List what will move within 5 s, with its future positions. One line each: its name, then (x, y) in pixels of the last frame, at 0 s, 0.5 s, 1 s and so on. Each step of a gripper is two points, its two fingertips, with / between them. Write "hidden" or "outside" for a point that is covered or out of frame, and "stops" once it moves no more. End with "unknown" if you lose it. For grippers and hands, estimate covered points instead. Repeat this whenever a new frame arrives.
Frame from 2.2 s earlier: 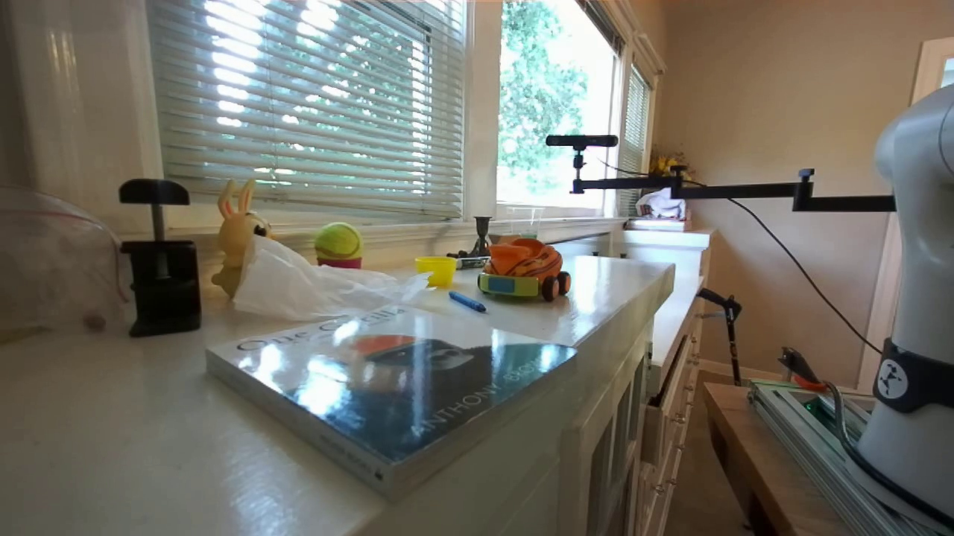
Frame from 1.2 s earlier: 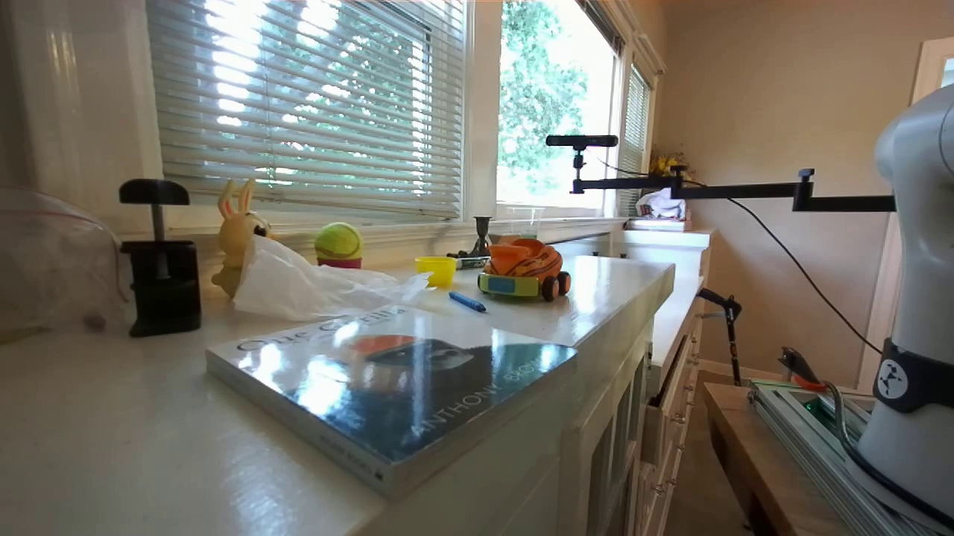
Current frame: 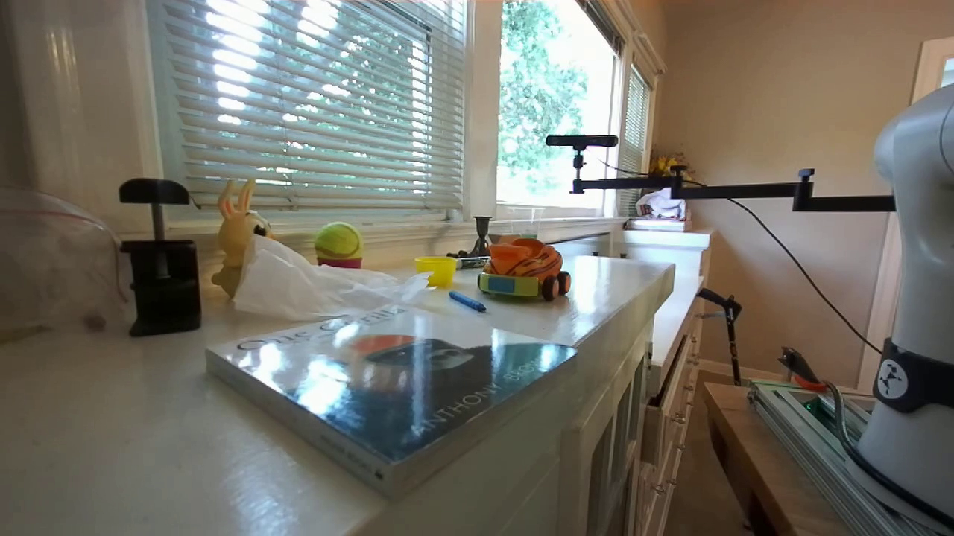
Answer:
white window blinds: (320, 97) (315, 93) (310, 89) (316, 77) (317, 48) (342, 32) (366, 16) (394, 6) (425, 7) (437, 8) (438, 9)
blind pull cord with white tassels: hidden hidden hidden hidden (329, 16) (343, 65) (357, 113) (389, 153) (445, 167) (466, 170) (468, 173)
gripper: outside outside outside outside (314, 2)/(313, 2) (345, 75)/(344, 75) (354, 122)/(353, 122) (374, 154)/(373, 154) (439, 168)/(438, 168) (454, 174)/(453, 174) (456, 176)/(455, 176)

